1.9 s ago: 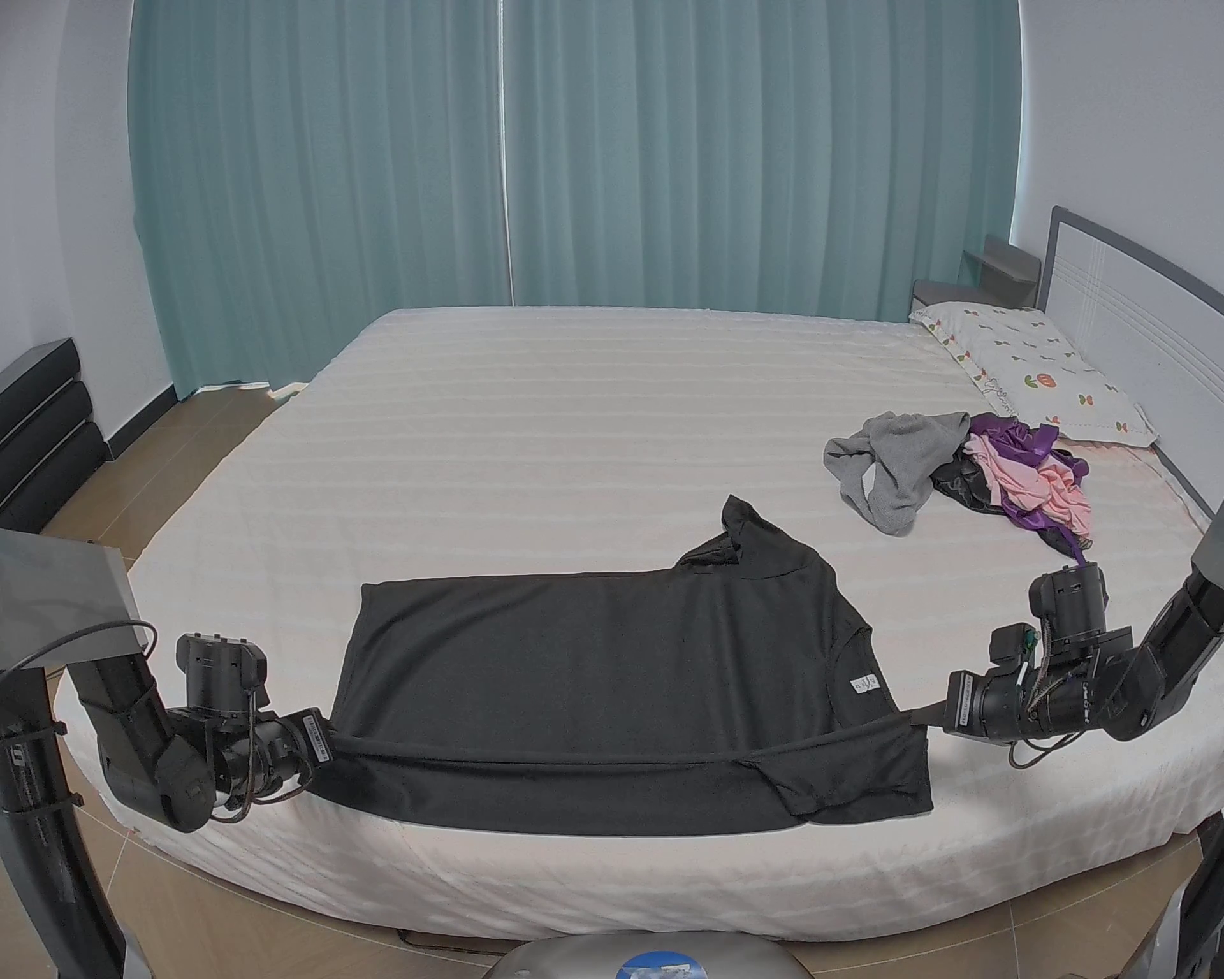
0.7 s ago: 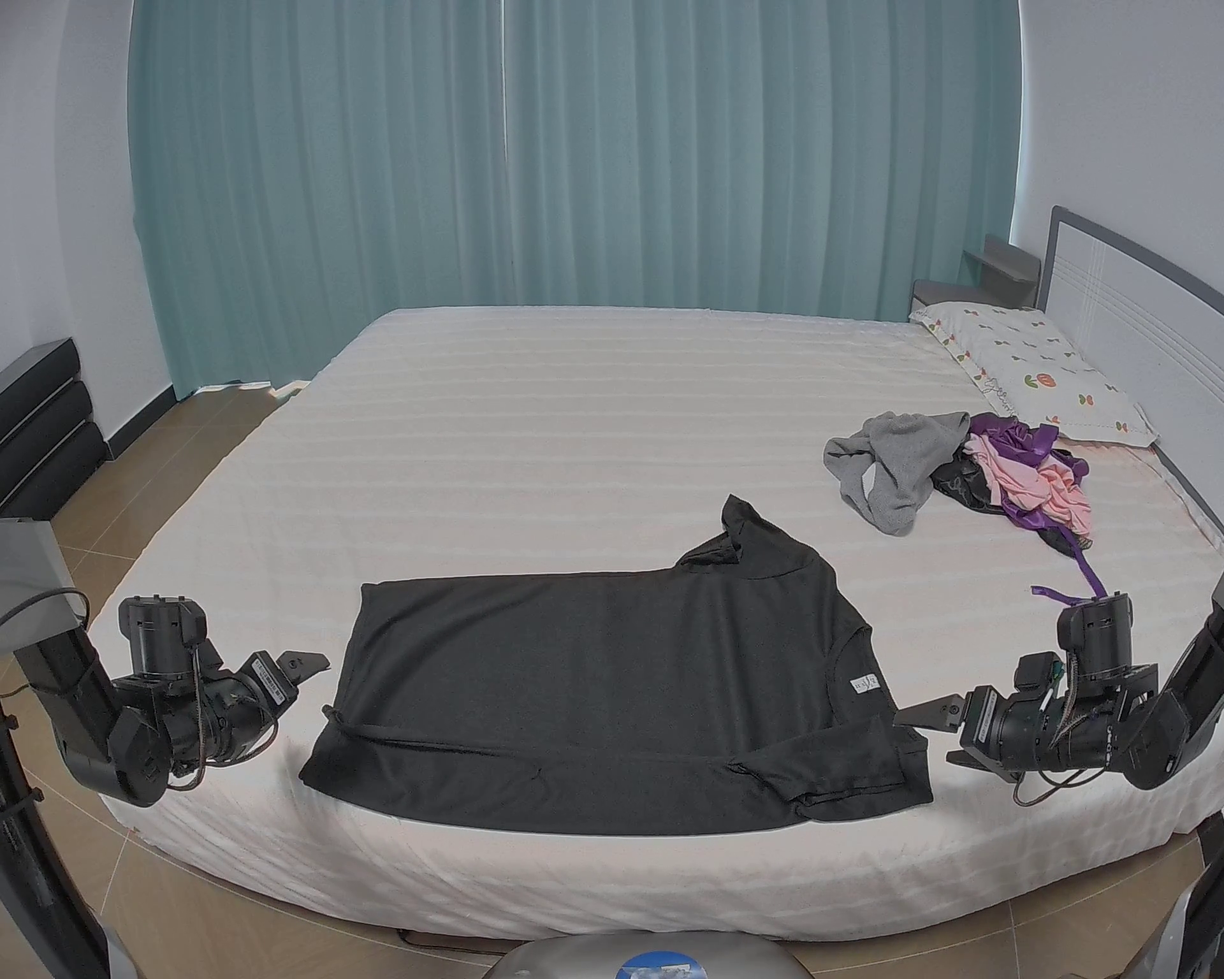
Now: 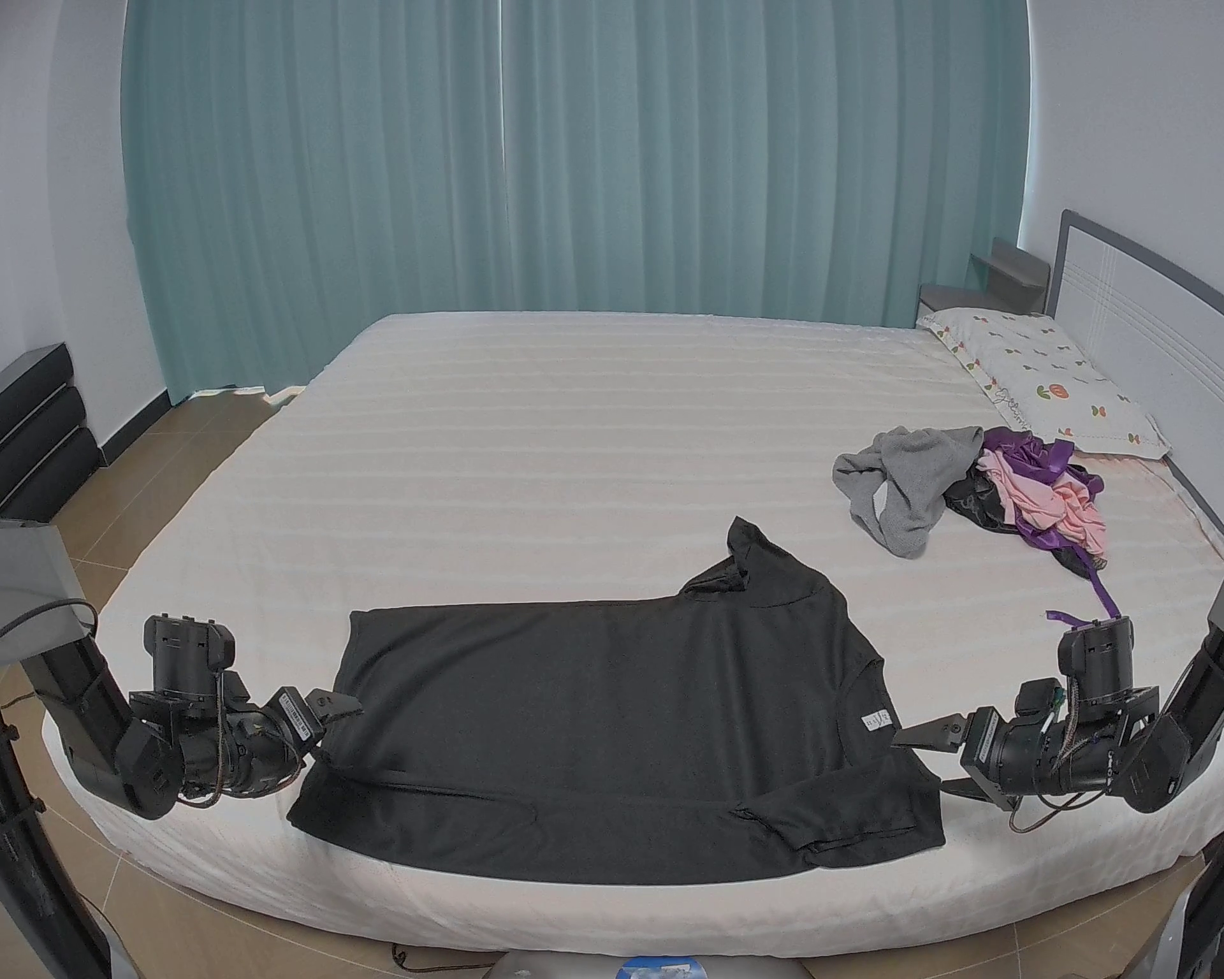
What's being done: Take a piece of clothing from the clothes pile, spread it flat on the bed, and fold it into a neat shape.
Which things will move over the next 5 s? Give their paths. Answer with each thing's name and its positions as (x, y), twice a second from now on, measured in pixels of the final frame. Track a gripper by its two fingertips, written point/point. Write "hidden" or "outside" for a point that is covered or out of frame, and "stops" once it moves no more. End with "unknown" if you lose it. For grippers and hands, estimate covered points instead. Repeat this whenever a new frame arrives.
robot's left gripper: (304, 763)/(359, 710) (316, 783)/(379, 734) (326, 739)/(375, 675) (314, 716)/(360, 653) (334, 730)/(394, 683) (352, 730)/(356, 727) (327, 728)/(358, 707) (334, 739)/(399, 713) (324, 738)/(393, 722) (348, 737)/(364, 733) (328, 740)/(332, 739)
robot's right gripper: (897, 744)/(944, 788) (897, 749)/(944, 793) (897, 749)/(944, 793) (893, 738)/(941, 779) (880, 740)/(931, 763) (875, 750)/(926, 766) (874, 744)/(924, 758) (871, 746)/(919, 759) (871, 747)/(919, 761) (870, 751)/(918, 764) (863, 754)/(912, 763)

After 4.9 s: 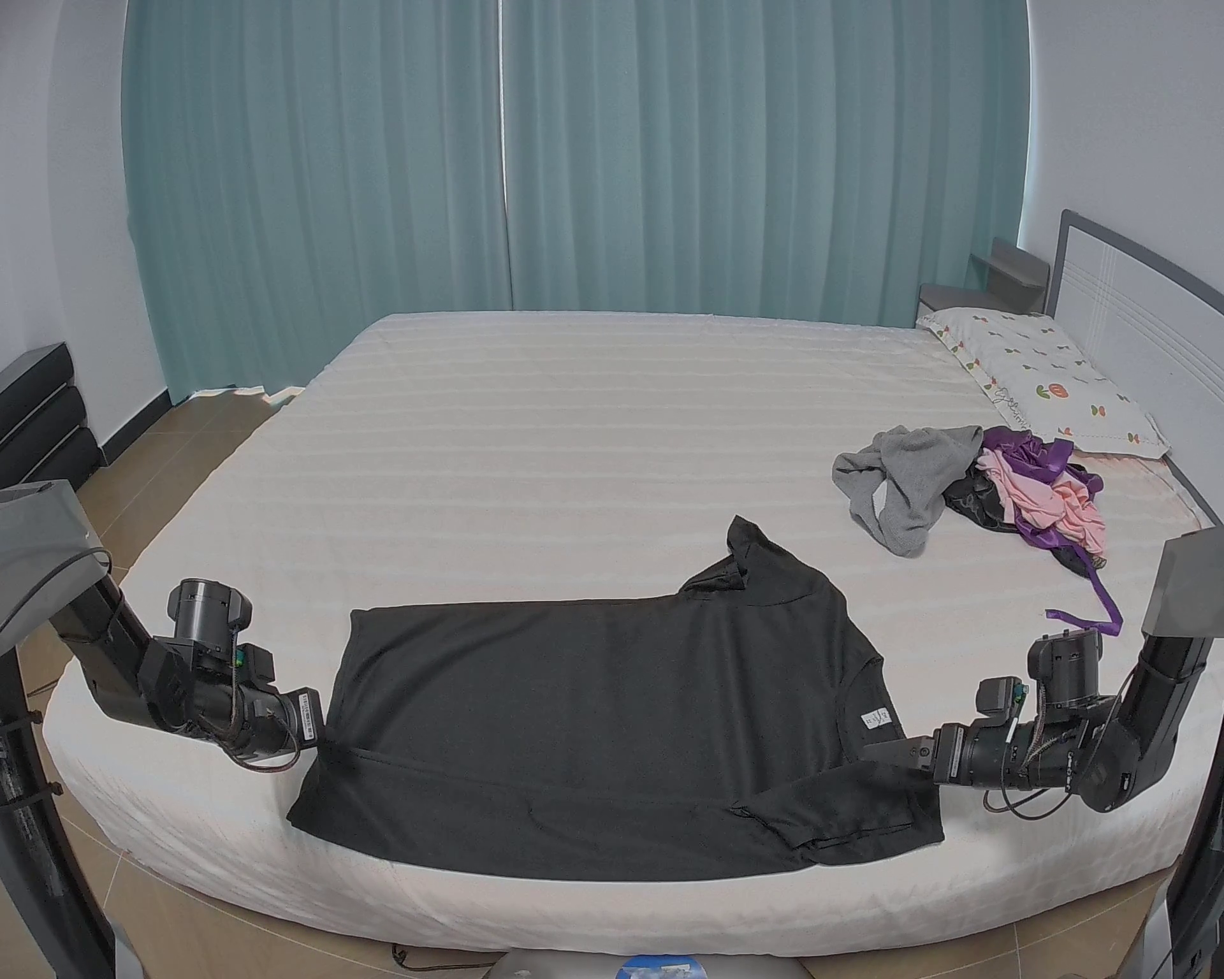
robot's left gripper: (330, 740)/(335, 739) (326, 742)/(330, 741) (327, 744)/(331, 743) (324, 748)/(328, 746) (302, 755)/(306, 754) (286, 768)/(291, 766) (284, 790)/(288, 789) (296, 771)/(301, 769) (320, 757)/(324, 755) (305, 771)/(363, 739) (284, 774)/(338, 726)
robot's right gripper: (865, 755)/(914, 766) (851, 745)/(900, 754) (850, 758)/(886, 764) (883, 760)/(886, 760) (921, 757)/(924, 758) (944, 758)/(947, 758) (959, 773)/(961, 773) (940, 751)/(942, 752) (903, 744)/(906, 744) (880, 739)/(911, 747) (894, 732)/(934, 766)

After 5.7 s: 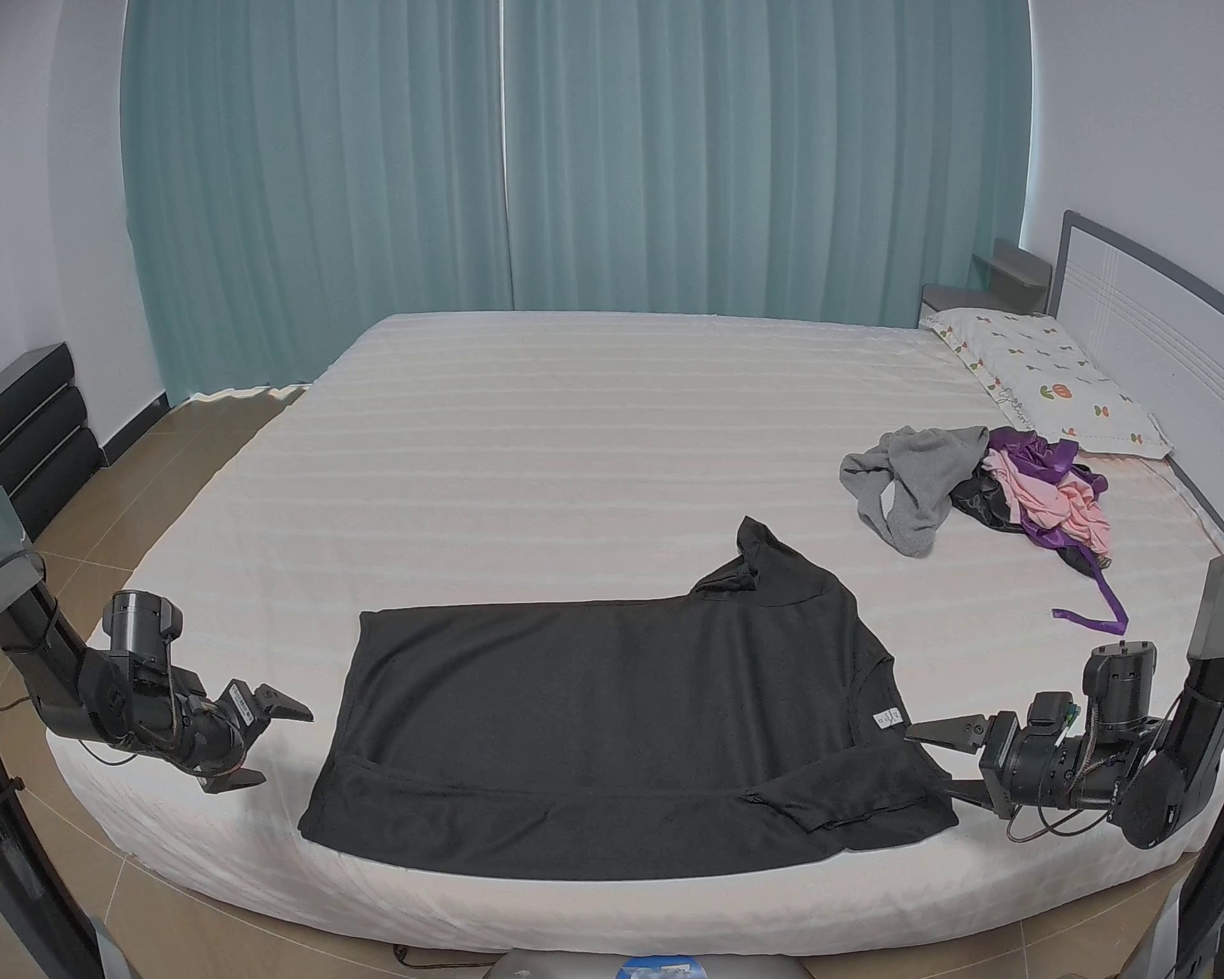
black T-shirt: (648, 728) (655, 749) (658, 757) (658, 757) (658, 756) (658, 755) (658, 755) (656, 754) (653, 750) stops
robot's left gripper: (265, 778)/(311, 719) (281, 776)/(332, 720) (297, 712)/(348, 656) (344, 631)/(395, 582) (364, 628)/(414, 590) (362, 634)/(411, 597) (361, 645)/(409, 609) (380, 633)/(383, 631) (368, 604)/(371, 601) (365, 591)/(367, 588) (364, 587)/(367, 584)
robot's right gripper: (910, 735)/(939, 786) (907, 739)/(937, 788) (907, 739)/(937, 787) (905, 732)/(937, 778) (900, 746)/(932, 791) (895, 760)/(928, 804) (894, 760)/(927, 804) (898, 746)/(931, 790) (875, 642)/(908, 687) (835, 578)/(882, 615) (819, 577)/(870, 612)

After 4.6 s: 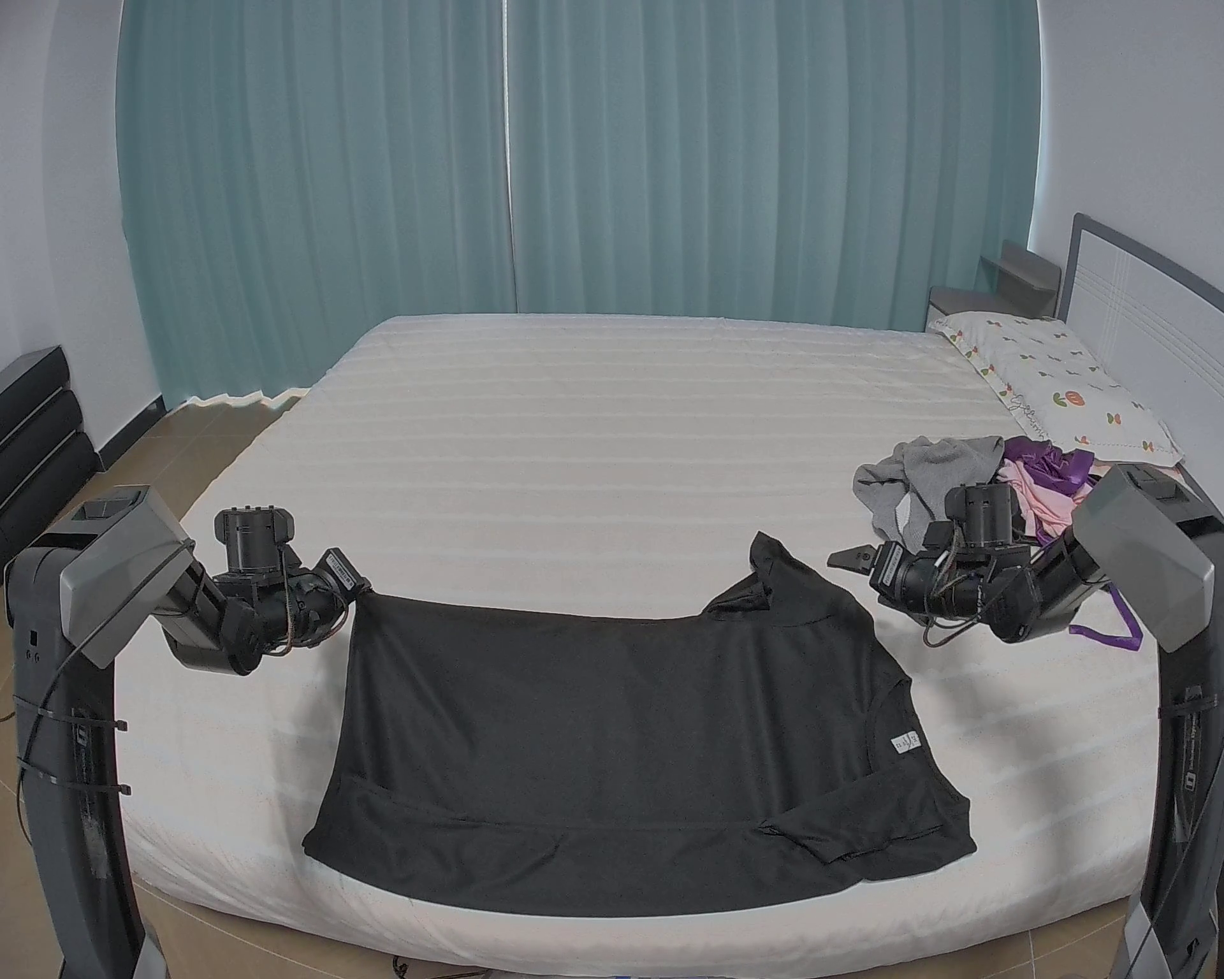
robot's left gripper: (364, 590)/(367, 587) (364, 587)/(367, 584) (364, 586)/(366, 583) (354, 573)/(357, 570) (348, 565)/(351, 562) stops
robot's right gripper: (831, 568)/(880, 605) (816, 578)/(866, 614) (844, 595)/(848, 597) (862, 574)/(865, 577) (867, 552)/(870, 555) (868, 546)/(871, 549) (866, 559)/(869, 562) (880, 556)/(883, 559) (885, 556)/(888, 559) (895, 557)/(898, 560) (898, 562)/(900, 565)

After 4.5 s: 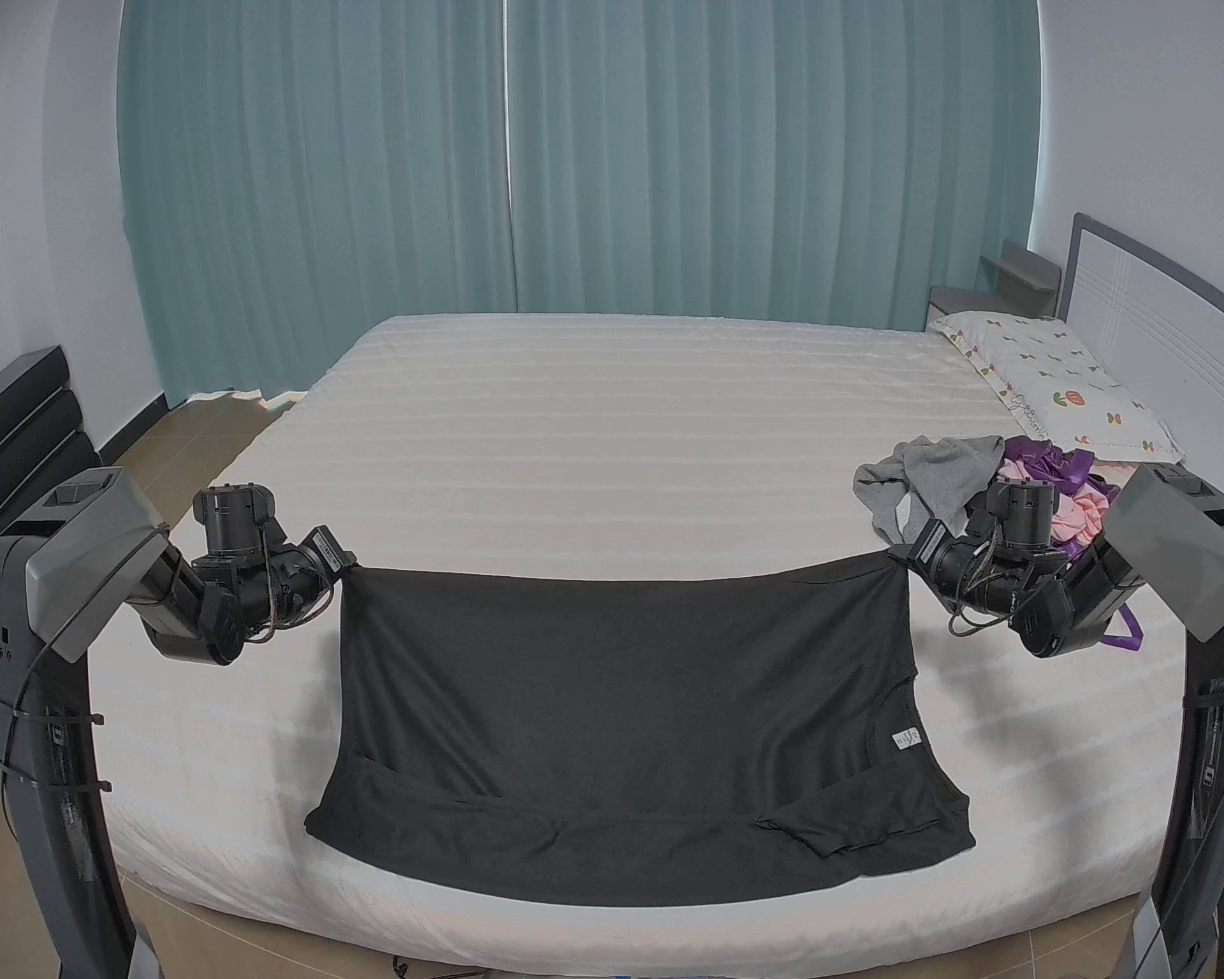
black T-shirt: (639, 727) (640, 739) (642, 752) (644, 764) (646, 775) (648, 786) stops
robot's left gripper: (349, 564)/(352, 561) (345, 565)/(347, 562) (341, 596)/(344, 593) (330, 654)/(333, 652) (326, 708)/(330, 706) (333, 743)/(337, 741) (298, 737)/(355, 703) (323, 699)/(374, 657) (358, 684)/(361, 681) (333, 657)/(335, 654) (336, 684)/(381, 636)
robot's right gripper: (895, 557)/(898, 560) (898, 562)/(900, 565) (905, 596)/(908, 599) (919, 660)/(922, 663) (925, 722)/(928, 725) (921, 747)/(928, 751) (908, 692)/(956, 725) (902, 656)/(945, 698) (897, 654)/(936, 701) stops

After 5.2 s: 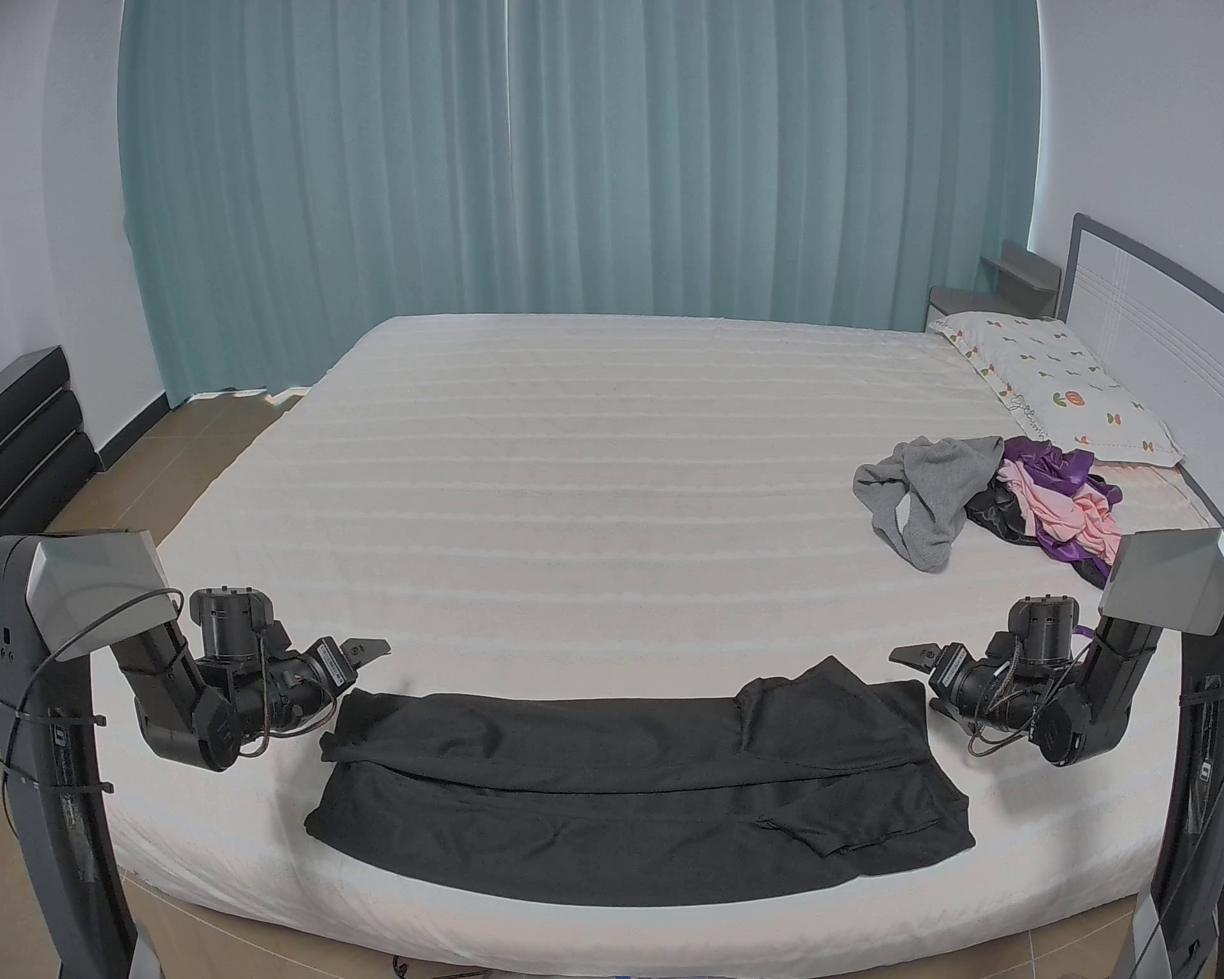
robot's left gripper: (337, 689)/(387, 649) (349, 704)/(392, 676) (349, 677)/(352, 675) (348, 675)/(351, 673) (349, 681)/(353, 678) (346, 689)/(359, 680) (321, 702)/(364, 651) (309, 698)/(342, 638) (305, 692)/(337, 632) (305, 694)/(337, 634) (300, 703)/(334, 642)
robot's right gripper: (894, 659)/(932, 706) (894, 659)/(932, 705) (895, 655)/(933, 701) (885, 652)/(921, 693) (904, 667)/(907, 670) (900, 661)/(916, 678) (904, 621)/(943, 664) (855, 668)/(906, 696) (850, 714)/(886, 727) (887, 731)/(890, 732) (888, 741)/(908, 747)

